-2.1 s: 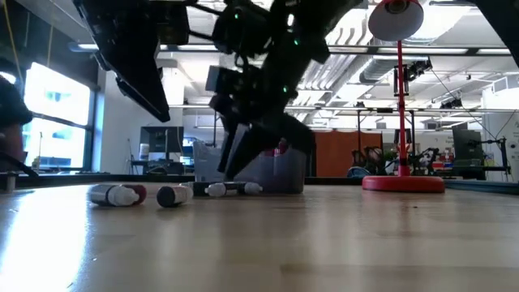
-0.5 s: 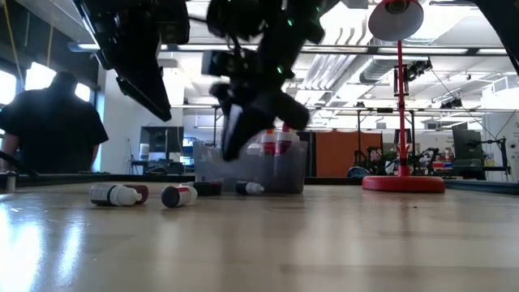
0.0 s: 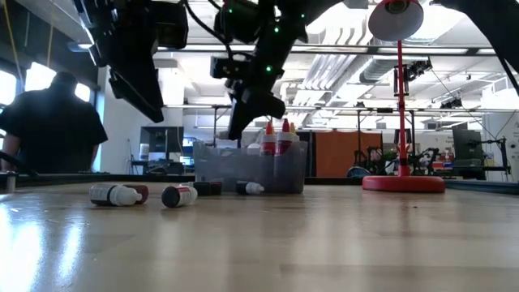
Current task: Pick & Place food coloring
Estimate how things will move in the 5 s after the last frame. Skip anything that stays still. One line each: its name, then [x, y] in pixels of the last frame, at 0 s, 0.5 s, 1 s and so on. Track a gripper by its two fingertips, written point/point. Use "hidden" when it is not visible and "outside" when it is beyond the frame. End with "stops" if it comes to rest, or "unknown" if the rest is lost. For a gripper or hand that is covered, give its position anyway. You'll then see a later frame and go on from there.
red-labelled dark food coloring bottle: [178, 196] [178, 196] [178, 196] [178, 196] [178, 196] [178, 196] [178, 196] [183, 196] [202, 195] [203, 188] [216, 149]
black food coloring bottle: [236, 134] [246, 161] hidden hidden hidden hidden hidden hidden hidden hidden hidden
robot's left gripper: [159, 119]/[158, 106] [163, 119]/[162, 106] [163, 119]/[162, 106] [163, 119]/[162, 106] [106, 123]/[101, 108] [102, 97]/[99, 87] [106, 93]/[103, 81] stops
robot's right gripper: [230, 138]/[228, 135] [241, 160]/[239, 156] [237, 159]/[234, 154] [231, 145]/[226, 140] [229, 129]/[222, 122] [228, 137]/[219, 135] [178, 184]/[162, 174] [188, 178]/[173, 173] [191, 206]/[176, 200] [195, 206]/[186, 203] [210, 159]/[204, 154]

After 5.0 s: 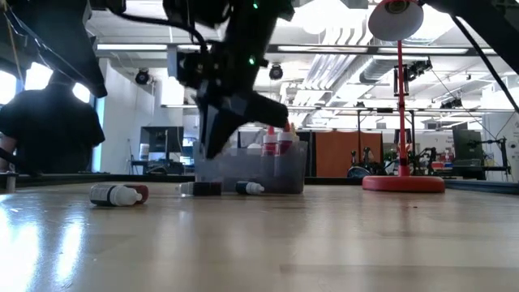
red-labelled dark food coloring bottle: [216, 149] [223, 140] [231, 130] [232, 132] [229, 141] [229, 162] hidden hidden hidden hidden hidden
robot's left gripper: [106, 93]/[103, 81] [104, 94]/[100, 81] [104, 93]/[101, 80] [105, 93]/[102, 80] [105, 93]/[103, 80] [105, 93]/[103, 80] [108, 92]/[106, 80] [107, 93]/[105, 80] [105, 93]/[103, 80] [125, 85]/[127, 70] [94, 124]/[87, 105]
robot's right gripper: [210, 159]/[204, 154] [218, 122]/[217, 119] [222, 130]/[222, 127] [220, 135]/[222, 132] [219, 144]/[221, 142] [223, 171]/[225, 167] [220, 169]/[222, 163] [211, 134]/[212, 129] [255, 188]/[257, 181] [255, 194]/[255, 185] [252, 189]/[250, 179]

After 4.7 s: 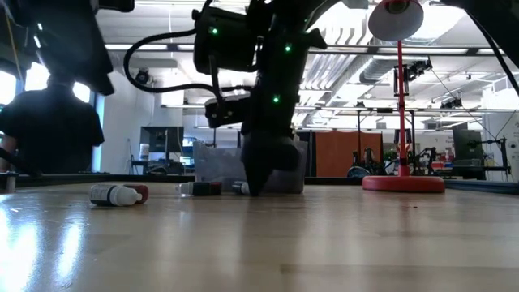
white-labelled dark food coloring bottle: [114, 195] [114, 195] [119, 194] [125, 192] [131, 191] [192, 151] [227, 135] [224, 155] [222, 172] hidden hidden
translucent plastic bin: [251, 168] [251, 168] [251, 168] [251, 168] [251, 168] [251, 168] [249, 168] [243, 168] stops
robot's left gripper: [114, 90]/[113, 69] [103, 150]/[89, 142] [114, 194]/[92, 207] [121, 215]/[109, 220] [138, 194]/[133, 196] [234, 90]/[235, 92] [224, 146]/[226, 146] [227, 167]/[229, 168] [223, 177]/[227, 181] [206, 137]/[207, 133] [115, 132]/[97, 123]
robot's right gripper: [255, 196]/[254, 186] [252, 177]/[249, 166] [284, 160]/[276, 148] [335, 85]/[332, 75] [371, 113]/[370, 112] [367, 84]/[368, 88] [371, 85]/[371, 88] stops

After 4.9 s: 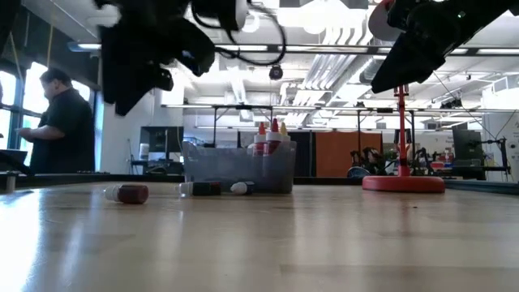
red food coloring bottle: [126, 194] [126, 194] [125, 194] [126, 193] [124, 193] [122, 191] [131, 185] [196, 141] [216, 151] [218, 164] hidden
robot's left gripper: [118, 115]/[107, 103] [139, 157]/[124, 161] [142, 187]/[128, 191] [143, 188]/[137, 190] [135, 188]/[132, 188] [133, 197]/[124, 199] [133, 200]/[127, 202] [211, 138]/[209, 141] [220, 153]/[220, 154] [220, 169]/[220, 171] [213, 151]/[213, 151]

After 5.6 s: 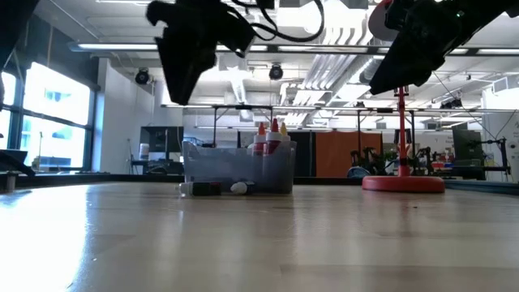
green food coloring bottle: [194, 189] [194, 189] [194, 189] [195, 189] [198, 188] [209, 149] [226, 132] [229, 153] [230, 167] hidden hidden
robot's left gripper: [183, 106]/[176, 104] [190, 167]/[188, 177] [183, 193]/[182, 200] [185, 198]/[184, 201] [181, 197]/[180, 199] [194, 144]/[194, 146] [214, 140]/[214, 141] [220, 157]/[219, 158] [224, 167]/[223, 169] [214, 153]/[212, 153] [219, 128]/[217, 128]

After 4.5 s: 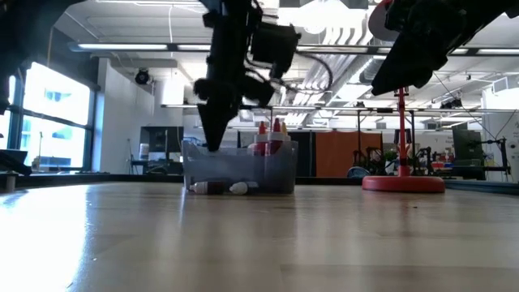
dark red food coloring bottle: [207, 188] [207, 188] [211, 188] [221, 188] [222, 188] [221, 188] [221, 188] [221, 188] [221, 188] [221, 185] [219, 168]
robot's left gripper: [214, 153]/[212, 153] [219, 128]/[217, 128] [159, 182]/[153, 189] [195, 188]/[195, 192] [216, 178]/[217, 181] [226, 177]/[228, 182] [232, 175]/[234, 182] [224, 191]/[226, 198] [230, 195]/[232, 201] [225, 199]/[225, 201] [236, 144]/[235, 146]

